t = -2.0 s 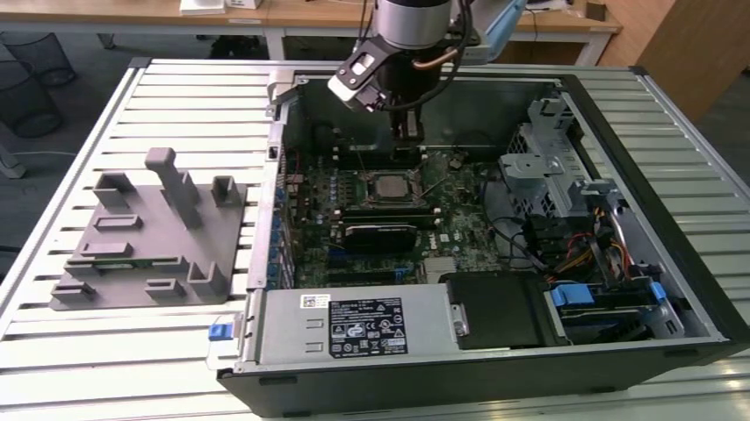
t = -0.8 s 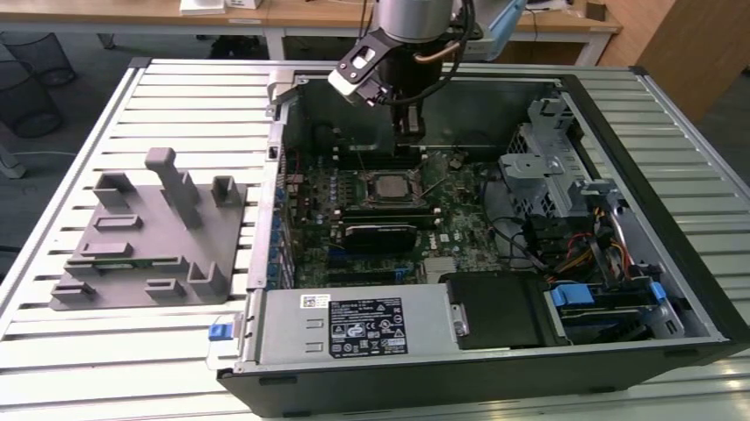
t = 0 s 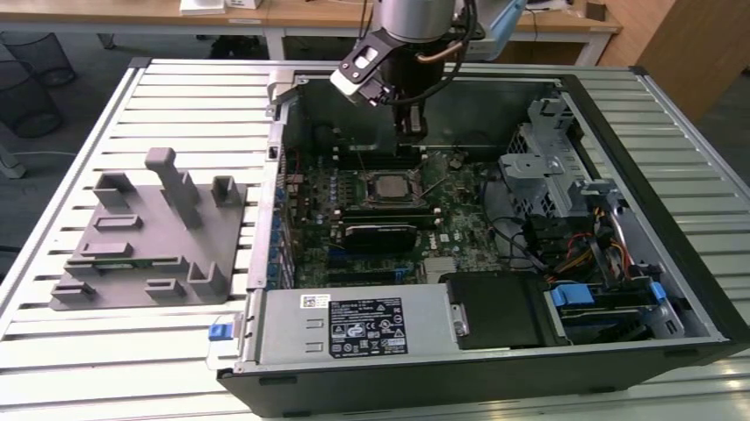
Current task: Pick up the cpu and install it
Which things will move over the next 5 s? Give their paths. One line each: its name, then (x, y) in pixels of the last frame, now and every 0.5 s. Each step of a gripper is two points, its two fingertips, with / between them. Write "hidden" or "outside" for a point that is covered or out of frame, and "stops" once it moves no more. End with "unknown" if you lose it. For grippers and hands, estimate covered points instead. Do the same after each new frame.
gripper: (402, 160)/(402, 160) (405, 160)/(405, 160) (409, 160)/(409, 160) (412, 160)/(412, 160) (414, 160)/(414, 160) (416, 160)/(416, 160) (418, 160)/(418, 160) (420, 160)/(420, 160) (422, 160)/(422, 160) stops

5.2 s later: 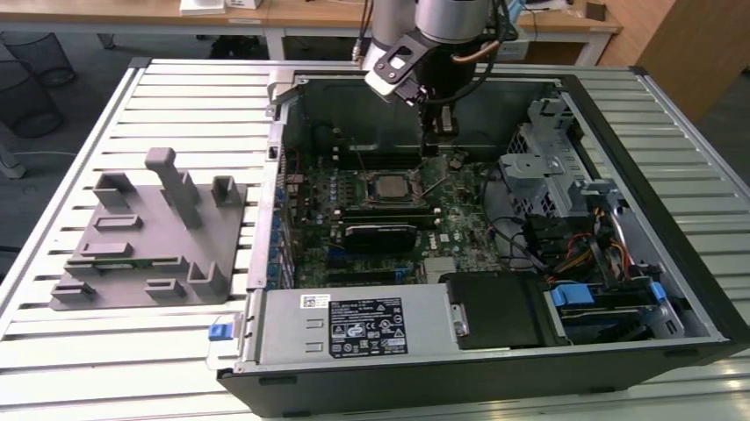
gripper: (427, 160)/(427, 160) (430, 160)/(430, 160) (433, 160)/(433, 159) (436, 160)/(436, 159) (438, 160)/(438, 159) (442, 160)/(442, 159) (445, 159)/(445, 159) (448, 159)/(448, 159) (451, 159)/(451, 159) stops

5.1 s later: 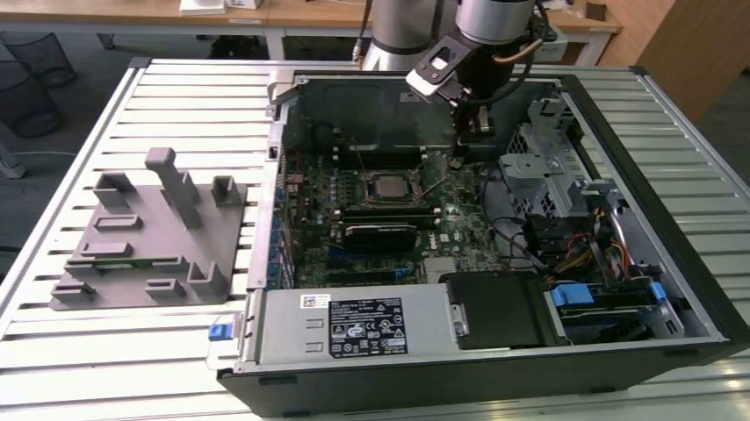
gripper: (457, 159)/(457, 159) (460, 159)/(460, 159) (463, 159)/(463, 159) (465, 159)/(465, 159) (467, 159)/(467, 158) (464, 162)/(464, 162) (459, 166)/(459, 166) (456, 171)/(456, 170) (451, 173)/(451, 173) stops

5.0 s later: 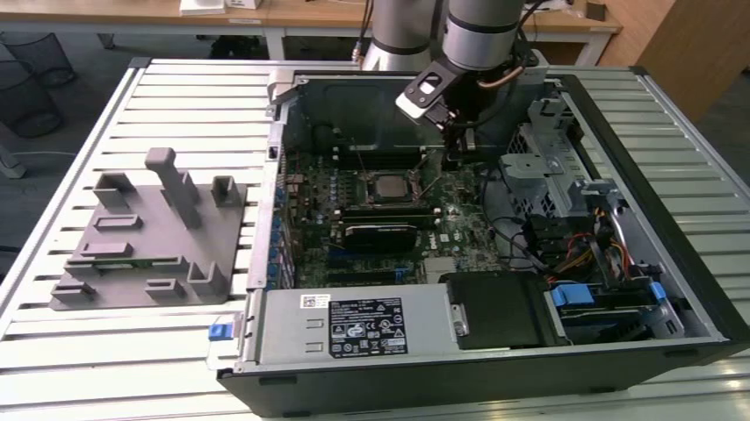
metal CPU socket lever: (429, 186) (428, 186) (427, 185) (425, 185) (423, 185) (422, 184) (420, 184) (417, 184) (415, 184) (412, 184) (407, 184)
gripper: (448, 173)/(448, 173) (447, 173)/(447, 173) (445, 173)/(445, 173) (440, 173)/(440, 173) (437, 174)/(437, 173) (434, 174)/(434, 174) (431, 174)/(431, 174) (428, 174)/(428, 174) (424, 174)/(424, 174) (416, 175)/(416, 175) (404, 177)/(404, 176)

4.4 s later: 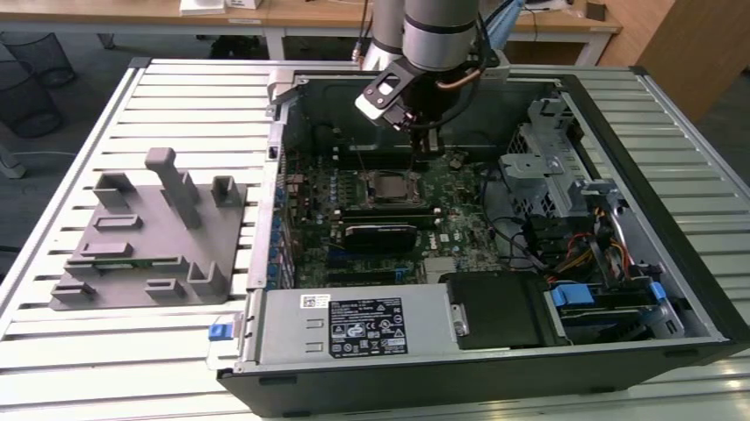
metal CPU socket lever: (413, 184) (408, 184) (404, 185) (403, 186) (402, 187) (401, 188) (399, 188) (397, 189) (396, 192) stops
gripper: (417, 175)/(417, 174) (407, 176)/(407, 176) (399, 179)/(399, 178) (398, 180)/(398, 179) (398, 181)/(398, 180) (397, 182)/(397, 182) (394, 184)/(394, 184) (390, 186)/(390, 186) (383, 188)/(383, 188) (380, 192)/(380, 191) (379, 195)/(379, 194)

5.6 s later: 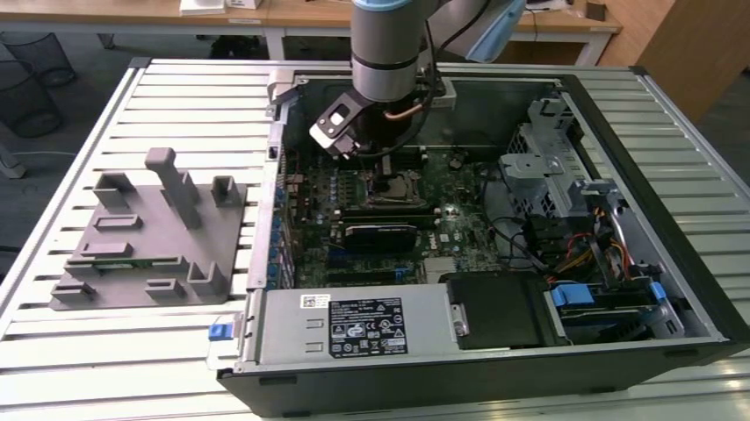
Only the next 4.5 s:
gripper: (380, 193)/(380, 193) (380, 191)/(380, 191) (380, 193)/(380, 193) (382, 193)/(382, 193) (386, 193)/(386, 193) (386, 191)/(386, 191) (387, 184)/(387, 184) stops

